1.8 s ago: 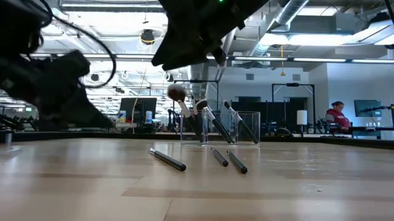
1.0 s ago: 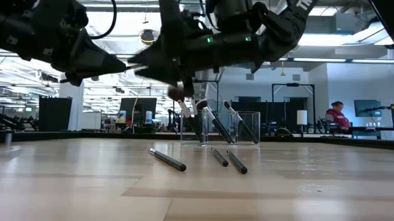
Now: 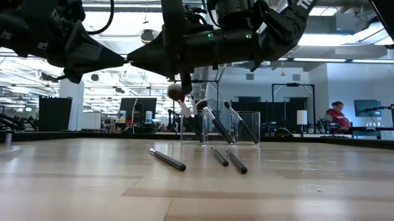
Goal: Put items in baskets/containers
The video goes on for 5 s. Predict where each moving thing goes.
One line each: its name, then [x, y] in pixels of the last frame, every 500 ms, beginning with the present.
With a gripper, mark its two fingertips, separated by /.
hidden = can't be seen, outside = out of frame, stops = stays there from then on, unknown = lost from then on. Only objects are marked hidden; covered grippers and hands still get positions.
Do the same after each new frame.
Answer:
thin pink-tipped makeup brush: [99, 69] [102, 73] [121, 87] [211, 64] [218, 115] stops
black makeup brush with long silver ferrule: [167, 160] [167, 160] [167, 160] [167, 160] [167, 160] [167, 160] [168, 158] [164, 157] [143, 160] [125, 162] [156, 159]
robot's left gripper: [123, 62]/[123, 62] [123, 62]/[123, 61] [124, 64]/[123, 59] [123, 65]/[123, 60] [121, 70]/[121, 65] [120, 71]/[118, 65] [140, 89]/[133, 85] [162, 153]/[155, 155] [153, 127]/[147, 126] [144, 132]/[127, 132] [137, 169]/[123, 170]
robot's right gripper: [129, 58]/[131, 61] [129, 57]/[130, 58] [140, 69]/[140, 69] [223, 47]/[224, 47] [220, 95]/[221, 95] [208, 69]/[215, 72] [199, 32]/[206, 40] [198, 30]/[204, 38] stops

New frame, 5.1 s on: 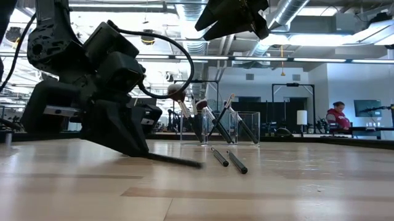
black makeup brush with long silver ferrule: [163, 158] [167, 156] [169, 147] [172, 132] [173, 131] [175, 134] [192, 119] [229, 78] [254, 44] [231, 40] [209, 36]
robot's left gripper: [134, 169]/[128, 170] [139, 160]/[137, 160] [143, 152]/[142, 152] [153, 123]/[152, 123] [146, 131]/[146, 131] [142, 131]/[142, 131] [159, 87]/[158, 87] [160, 46]/[160, 46] [177, 44]/[176, 43] [184, 24]/[181, 17] [183, 15]/[180, 8]
robot's right gripper: [197, 29]/[204, 37] [161, 93]/[170, 99] [159, 142]/[169, 144] [163, 145]/[173, 146] [159, 141]/[168, 143] [155, 136]/[156, 136] [174, 128]/[176, 128] [246, 14]/[246, 14] [236, 22]/[237, 23] [189, 26]/[189, 27] [179, 30]/[179, 30]

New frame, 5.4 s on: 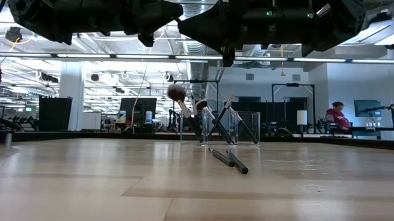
black makeup brush with long silver ferrule: [191, 33] [191, 32] [191, 35] [191, 39] [190, 44] [204, 44] [247, 30] [255, 58] [249, 85] [240, 112] [240, 119]
robot's left gripper: [182, 11]/[181, 10] [181, 11]/[180, 11] [181, 15]/[181, 14] [181, 17]/[181, 16] [182, 23]/[182, 22] [183, 37]/[183, 32] [182, 36]/[183, 30] stops
robot's right gripper: [178, 28]/[179, 30] [173, 19]/[176, 30] [179, 24]/[182, 31] [172, 32]/[175, 40] [173, 37]/[173, 38] [184, 47]/[184, 47] [236, 30]/[236, 30] [242, 49]/[242, 50] [228, 73]/[229, 73] [224, 97]/[226, 98] [220, 75]/[221, 77]

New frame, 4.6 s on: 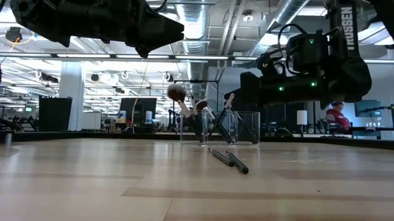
black makeup brush with small dark tip: [237, 161] [237, 161] [237, 161] [237, 161] [243, 161] [253, 161] [277, 158] stops
robot's left gripper: [183, 35]/[183, 29] [183, 34]/[182, 27] [169, 39]/[161, 30] [162, 44]/[151, 35] [161, 46]/[151, 37] [161, 46]/[151, 37] [161, 46]/[151, 37] [161, 46]/[151, 37] [161, 47]/[151, 37] stops
robot's right gripper: [224, 97]/[226, 98] [219, 59]/[220, 62] [190, 47]/[192, 52] [226, 102]/[235, 109] [217, 145]/[233, 150] [231, 161]/[236, 162] [231, 158]/[235, 158] [258, 168]/[265, 164] [253, 173]/[262, 168] [258, 171]/[267, 169] [258, 171]/[266, 170]

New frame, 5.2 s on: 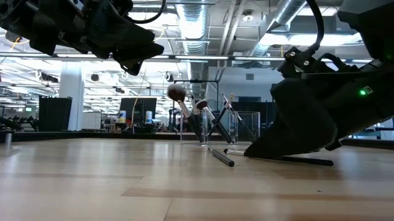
black makeup brush with small dark tip: [279, 157] [279, 155] [211, 110] [194, 92] [187, 82] [187, 77] [186, 74] [187, 74] [187, 77] [187, 82] [187, 85]
robot's left gripper: [162, 50]/[153, 39] [157, 38]/[146, 25] [158, 38]/[147, 27] [159, 77]/[149, 70] [160, 73]/[150, 65] [161, 75]/[153, 68] [158, 72]/[156, 71] [158, 72]/[157, 71] [156, 72]/[155, 72] [155, 78]/[154, 77] [155, 80]/[154, 80]
robot's right gripper: [257, 172]/[265, 169] [252, 160]/[253, 160] [190, 107]/[190, 107] [168, 80]/[169, 81] [167, 79]/[167, 79] [165, 75]/[165, 75] [163, 70]/[163, 71] [159, 63]/[163, 67] [165, 50]/[171, 56] [163, 89]/[169, 92] [161, 88]/[164, 89]

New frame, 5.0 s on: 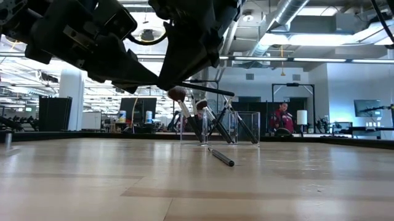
black makeup brush with small dark tip: [187, 85] [186, 86] [215, 82] [244, 38] [248, 23] [233, 58] [230, 85] [234, 101] [239, 117] hidden hidden
slim black makeup brush: [221, 157] [221, 157] [221, 157] [221, 157] [221, 157] [221, 157] [221, 157] [221, 157] [221, 157] [222, 157] [232, 156]
robot's left gripper: [155, 80]/[154, 80] [159, 82]/[155, 79] [164, 86]/[159, 81] [164, 87]/[160, 82] [162, 86]/[158, 81] [163, 86]/[159, 82] [150, 102]/[146, 98] stops
robot's right gripper: [161, 88]/[164, 89] [163, 88]/[163, 89] [175, 99]/[176, 99] [239, 15]/[239, 15] [254, 49]/[255, 49] [214, 44]/[214, 44] [222, 86]/[223, 86] [225, 101]/[227, 101] [217, 67]/[221, 73] [207, 114]/[217, 115] [209, 153]/[226, 150]

